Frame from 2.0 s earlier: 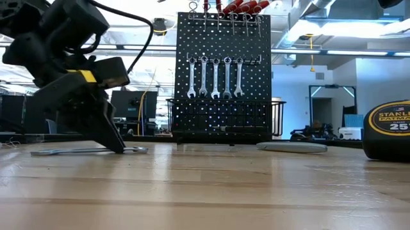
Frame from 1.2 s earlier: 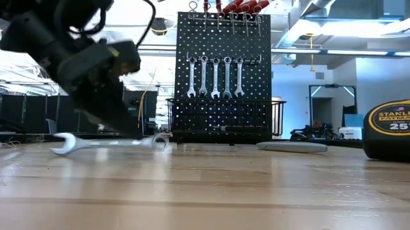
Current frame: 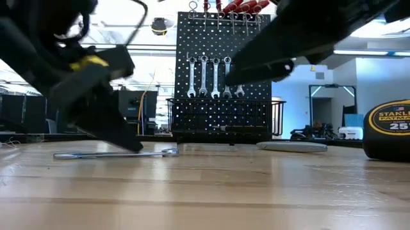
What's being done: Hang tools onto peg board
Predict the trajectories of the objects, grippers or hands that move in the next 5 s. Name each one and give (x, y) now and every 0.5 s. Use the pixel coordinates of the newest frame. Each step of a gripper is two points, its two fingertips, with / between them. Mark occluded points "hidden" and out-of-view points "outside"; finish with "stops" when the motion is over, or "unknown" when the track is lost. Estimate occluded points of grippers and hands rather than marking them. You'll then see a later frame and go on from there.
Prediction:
silver combination wrench: (115, 154) (123, 154) (123, 149) (122, 147) (122, 147) (121, 148) (118, 148) (112, 74) (116, 17) hidden hidden
robot's left gripper: (137, 151)/(139, 152) (142, 155)/(145, 155) (152, 146)/(154, 147) (123, 111)/(124, 110) (115, 155)/(122, 142) (99, 180)/(103, 176) (103, 165)/(103, 165) (121, 66)/(121, 66) outside outside outside
robot's right gripper: (229, 78)/(221, 91) (185, 120)/(185, 124) (179, 159)/(180, 159) (184, 171)/(184, 171) (184, 172)/(184, 172) (184, 171)/(184, 171) (191, 145)/(191, 145) (191, 72)/(192, 80) (160, 3)/(161, 28) outside outside

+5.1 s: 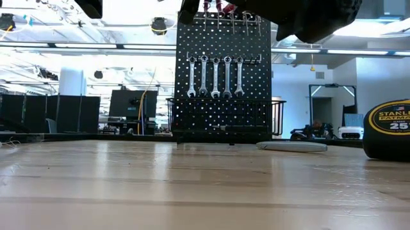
silver combination wrench: hidden (162, 5) (236, 28) (258, 43) (261, 55) (264, 66) (263, 67) (263, 68) (261, 68) (260, 73) (261, 77)
robot's left gripper: outside outside (135, 25)/(133, 12) (140, 34)/(141, 22) (140, 42)/(142, 31) (139, 48)/(140, 37) stops
robot's right gripper: outside outside (236, 27)/(236, 28) (261, 65)/(261, 65) (253, 72)/(253, 73) (258, 69)/(259, 70) (257, 69)/(257, 69) (258, 75)/(258, 76) (256, 70)/(256, 70) (255, 75)/(255, 76) (256, 79)/(257, 81)

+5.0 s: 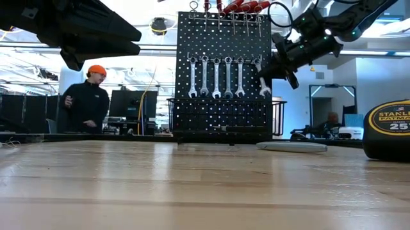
gray utility knife: (292, 147) (292, 147) (292, 147) (292, 147) (292, 147) (292, 147) (291, 148) (279, 110) (242, 74) (237, 103) (233, 127)
robot's right gripper: (256, 79)/(257, 81) (266, 83)/(270, 88) (285, 64)/(286, 68) (303, 49)/(299, 55) (284, 98)/(281, 104) (266, 144)/(276, 138) (271, 163)/(277, 159) (252, 112)/(253, 112) (225, 82)/(227, 78) (222, 110)/(222, 106) (223, 94)/(224, 87)

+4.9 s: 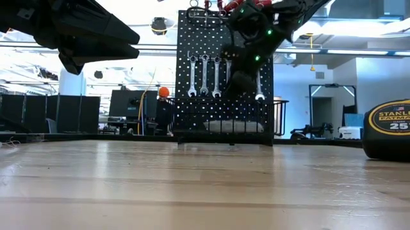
black and yellow tape measure: (397, 131) (397, 131) (397, 131) (397, 131) (399, 131) (395, 120) (352, 79) (263, 73) (261, 86) (261, 87) (262, 89)
robot's right gripper: (222, 102)/(222, 95) (267, 54)/(260, 52) outside outside (401, 131)/(405, 146) outside (344, 72)/(332, 83) (269, 82)/(267, 83) (265, 94)/(264, 95) (266, 95)/(265, 96) (267, 97)/(264, 98)

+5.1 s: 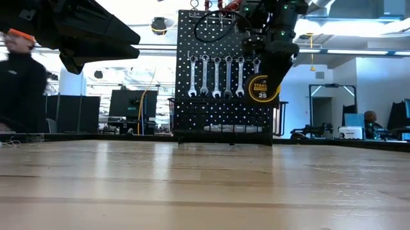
black and yellow tape measure: (262, 90) (263, 82) (264, 73) (277, 73) (300, 107) (298, 125) (294, 127) (298, 125) (302, 124) (306, 123) (311, 121)
robot's left gripper: (139, 54)/(140, 43) (139, 54)/(140, 43) (139, 53)/(140, 43) (135, 50)/(134, 38) (158, 45)/(160, 35) (199, 63)/(206, 55) (234, 91)/(243, 88) (260, 104)/(278, 105) (259, 108)/(277, 107) (257, 112)/(275, 111) (256, 113)/(274, 112)
robot's right gripper: (268, 99)/(265, 101) (268, 100)/(265, 101) (264, 82)/(260, 85) (280, 67)/(266, 73) (320, 119)/(293, 123) (311, 158)/(286, 154) (301, 160)/(277, 156) (298, 158)/(275, 155) (301, 154)/(278, 148) (330, 125)/(300, 120) (320, 133)/(296, 126)

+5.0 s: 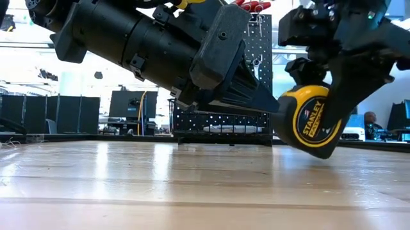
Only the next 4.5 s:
black and yellow tape measure: (311, 121) (343, 92) (391, 113) (381, 125) (358, 92) (333, 55) (315, 35) (313, 42) (320, 41) (328, 36)
robot's left gripper: (256, 113)/(274, 111) (254, 117)/(271, 117) (254, 116)/(272, 116) (255, 115)/(272, 114) (255, 114)/(272, 114) (269, 66)/(287, 57) (246, 50)/(259, 33) (253, 66)/(267, 50) (260, 71)/(280, 52) (265, 55)/(287, 37)
robot's right gripper: (320, 133)/(296, 126) (355, 104)/(325, 102) outside/(376, 125) (392, 143)/(360, 136) (373, 123)/(348, 119) (322, 39)/(305, 54) (317, 35)/(300, 53) (308, 46)/(290, 64) (309, 49)/(291, 66) (310, 45)/(291, 64)

